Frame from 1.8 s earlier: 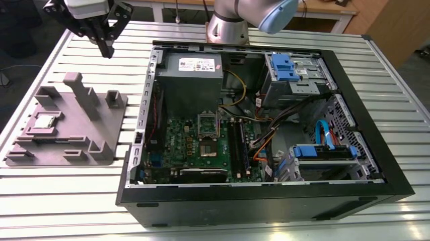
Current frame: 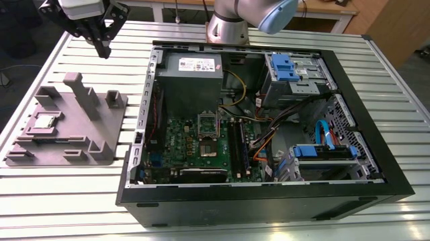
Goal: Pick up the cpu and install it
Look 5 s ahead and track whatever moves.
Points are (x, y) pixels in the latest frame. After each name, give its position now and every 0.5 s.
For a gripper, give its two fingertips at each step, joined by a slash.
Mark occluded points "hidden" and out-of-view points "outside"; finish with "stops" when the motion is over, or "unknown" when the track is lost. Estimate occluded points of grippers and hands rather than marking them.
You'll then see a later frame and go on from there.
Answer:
gripper: (108, 61)/(108, 61) (108, 61)/(107, 61) (107, 62)/(107, 62) (107, 62)/(107, 62) (106, 63)/(105, 63) (104, 63)/(104, 63) (103, 63)/(103, 63) (102, 63)/(102, 63) (102, 63)/(102, 63) (101, 63)/(101, 63) (98, 64)/(98, 64)

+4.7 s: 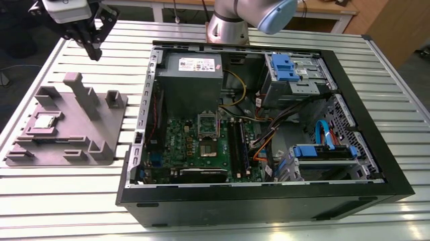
gripper: (100, 63)/(100, 63) (98, 64)/(98, 64) (97, 64)/(97, 64) (95, 64)/(95, 64) (91, 64)/(91, 64) (88, 65)/(88, 65) (86, 65)/(85, 65) (83, 65)/(83, 65) (81, 65)/(81, 65) stops

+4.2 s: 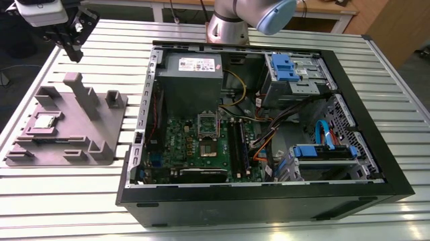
gripper: (80, 65)/(80, 65) (80, 65)/(80, 65) (79, 65)/(79, 65) (77, 66)/(77, 65) (73, 66)/(73, 66) (68, 66)/(68, 66) (65, 66)/(65, 66) (63, 66)/(62, 66) (61, 66)/(60, 66) (57, 66)/(57, 66) (50, 67)/(50, 67)

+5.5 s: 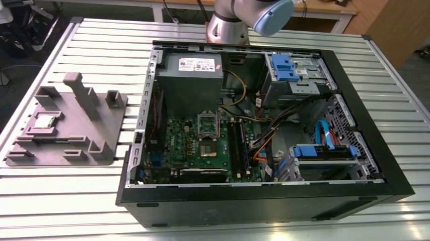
gripper: (44, 67)/(44, 67) (40, 67)/(40, 67) (34, 67)/(34, 67) (28, 67)/(28, 67) (22, 68)/(22, 68) (15, 68)/(15, 68) (9, 68)/(9, 68) (6, 68)/(6, 68) stops

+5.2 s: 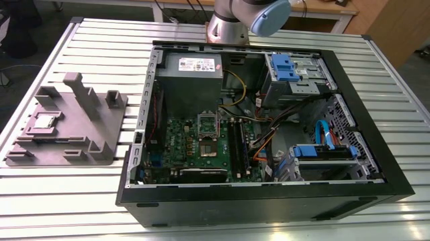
gripper: (6, 68)/(3, 68) (11, 69)/outside (16, 69)/outside (17, 68)/outside (17, 71)/outside stops

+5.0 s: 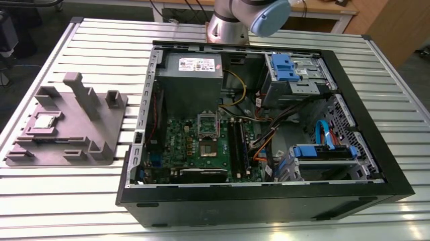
gripper: (17, 74)/outside (18, 74)/outside (18, 75)/outside (20, 77)/outside (21, 77)/outside (21, 78)/outside (21, 78)/outside (22, 78)/outside (21, 80)/outside stops

